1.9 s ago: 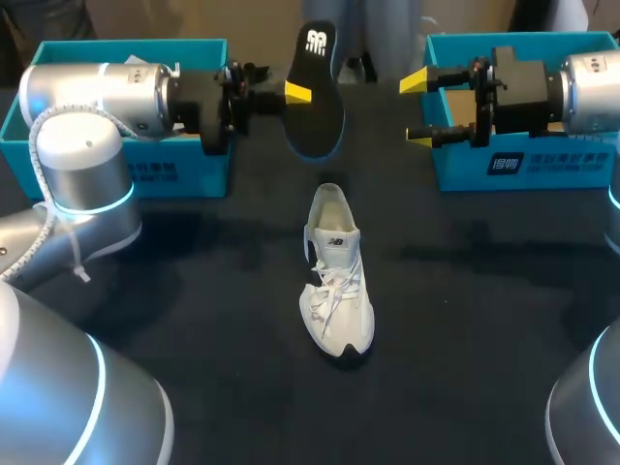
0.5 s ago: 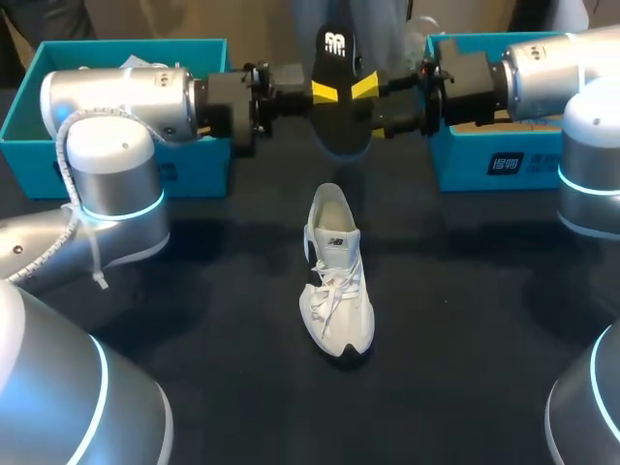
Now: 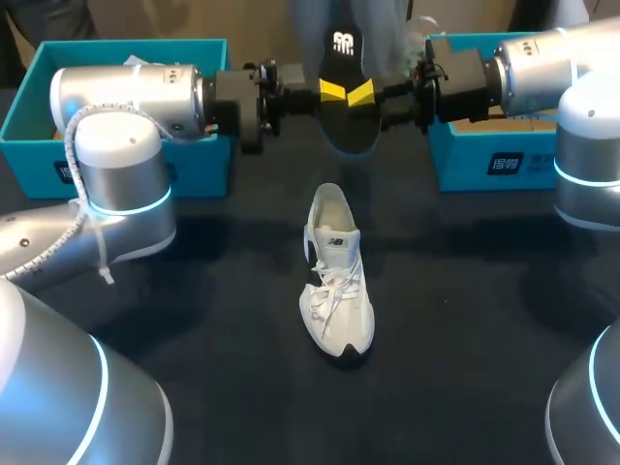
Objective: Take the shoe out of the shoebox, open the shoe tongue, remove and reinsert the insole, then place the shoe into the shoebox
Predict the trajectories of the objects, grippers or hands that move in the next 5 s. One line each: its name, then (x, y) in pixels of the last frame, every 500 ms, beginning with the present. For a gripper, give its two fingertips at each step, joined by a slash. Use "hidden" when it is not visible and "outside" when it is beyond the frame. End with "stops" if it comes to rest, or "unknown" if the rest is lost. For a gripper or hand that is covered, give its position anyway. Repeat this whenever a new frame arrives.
black insole with white logo: (347, 95) (349, 96) (352, 96) (368, 86) (380, 73) (383, 66) (378, 69) (366, 76) (358, 81) (356, 83) (354, 90)
robot's left gripper: (345, 97)/(344, 99) (346, 98)/(346, 100) (346, 97)/(346, 101) (324, 77)/(323, 116) (292, 93)/(290, 150) (290, 102)/(288, 159) (284, 110)/(279, 166) (272, 132)/(263, 186) (269, 142)/(261, 194) (269, 143)/(262, 195) (276, 168)/(266, 217)
robot's right gripper: (348, 104)/(352, 119) (343, 110)/(344, 118) (342, 114)/(343, 116) (361, 105)/(362, 107) (375, 91)/(375, 92) (375, 90)/(375, 91) (369, 94)/(369, 95) (356, 113)/(357, 113) (348, 120)/(348, 119) (348, 120)/(348, 119) (345, 130)/(346, 129)

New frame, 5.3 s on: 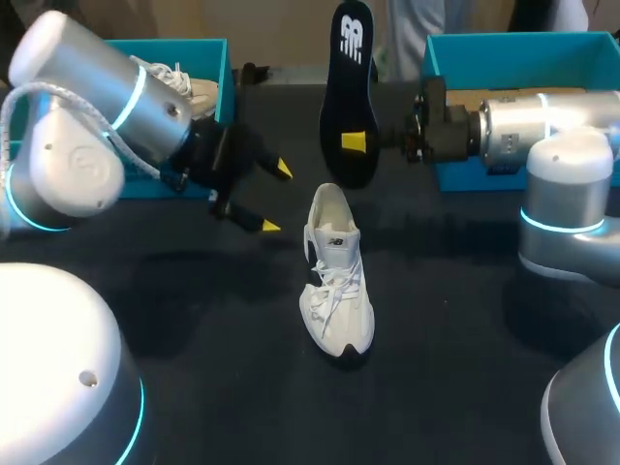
black insole with white logo: (350, 99) (351, 109) (348, 117) (336, 135) (335, 149) (333, 152) (332, 164) (330, 180) (329, 196) stops
robot's left gripper: (287, 183)/(277, 229) (295, 197)/(287, 240) (299, 202)/(294, 246) (301, 201)/(297, 244) stops
robot's right gripper: (343, 143)/(343, 142) (345, 149)/(345, 149) (339, 159)/(339, 159) (325, 171)/(325, 170) (327, 184)/(327, 184) (325, 185)/(325, 185) (324, 194)/(324, 194) (325, 216)/(325, 216) (324, 231)/(324, 231) (325, 220)/(324, 216) (325, 208)/(325, 205)

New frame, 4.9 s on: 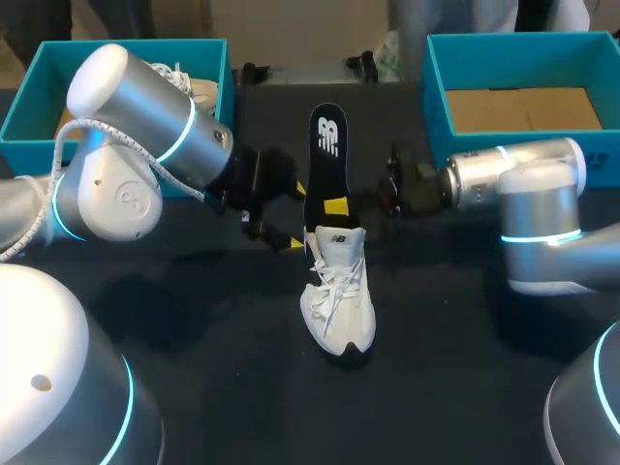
black insole with white logo: (330, 192) (331, 206) (331, 220) (333, 219) (333, 228) (334, 235) (334, 240) (333, 247) (334, 254) stops
robot's right gripper: (325, 208)/(325, 204) (327, 220)/(327, 220) (327, 235)/(327, 234) (326, 219)/(327, 216) (328, 223)/(328, 222) (327, 239)/(327, 238) (327, 222)/(328, 219) (325, 226)/(325, 226) (327, 242)/(327, 241) (329, 229)/(330, 226) (328, 224)/(328, 223)

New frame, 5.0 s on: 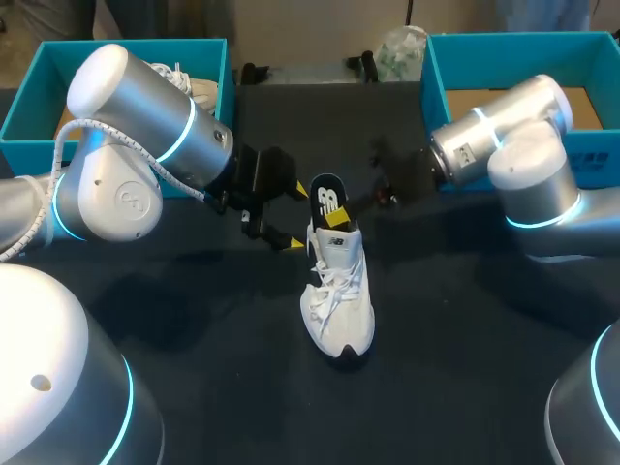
black insole with white logo: (335, 257) (335, 270) (338, 270) (336, 264) (336, 262) (336, 262) (337, 263) (337, 259) (336, 263) stops
robot's right gripper: (328, 224)/(328, 223) (328, 244)/(328, 244) (328, 232)/(330, 230) (330, 221)/(330, 221) (331, 220)/(332, 220) (331, 226)/(333, 226) (332, 240)/(334, 240) (334, 232)/(335, 232) (333, 243)/(334, 244) (329, 235)/(334, 236) (333, 224)/(336, 225)

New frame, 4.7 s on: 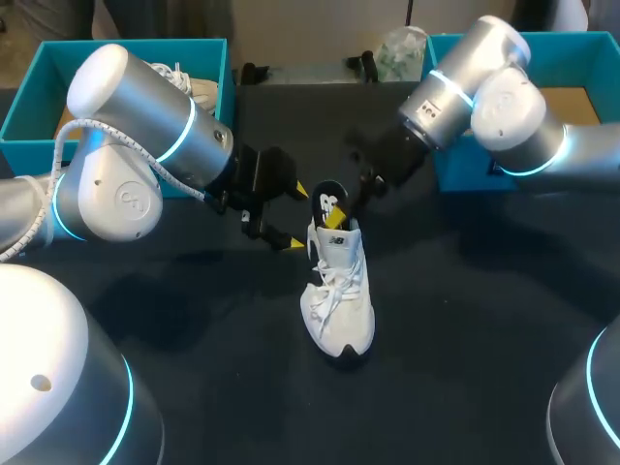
robot's right gripper: (330, 229)/(334, 229) (335, 228)/(336, 228) (335, 245)/(336, 246) (334, 231)/(338, 231) (336, 228)/(337, 228) (337, 243)/(338, 243) (332, 236)/(340, 239) (327, 225)/(340, 226) (328, 203)/(344, 202) (356, 177)/(374, 176) (376, 173)/(384, 172)

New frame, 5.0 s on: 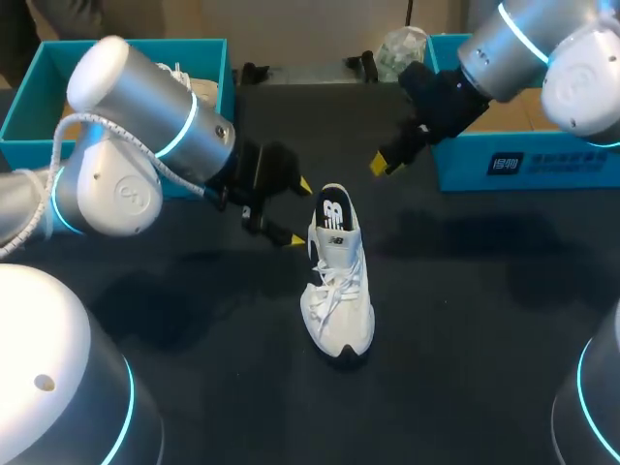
robot's left gripper: (306, 196)/(300, 240) (282, 169)/(271, 213) (242, 134)/(225, 178) (220, 121)/(200, 165) stops
robot's right gripper: (376, 173)/(384, 172) (378, 174)/(378, 174) (380, 176)/(380, 176) (358, 182)/(358, 182) (344, 202)/(344, 202) (341, 215)/(341, 215) (341, 215)/(341, 215) (338, 229)/(338, 229) (338, 247)/(338, 247) (334, 226)/(334, 226) (333, 233)/(333, 233)

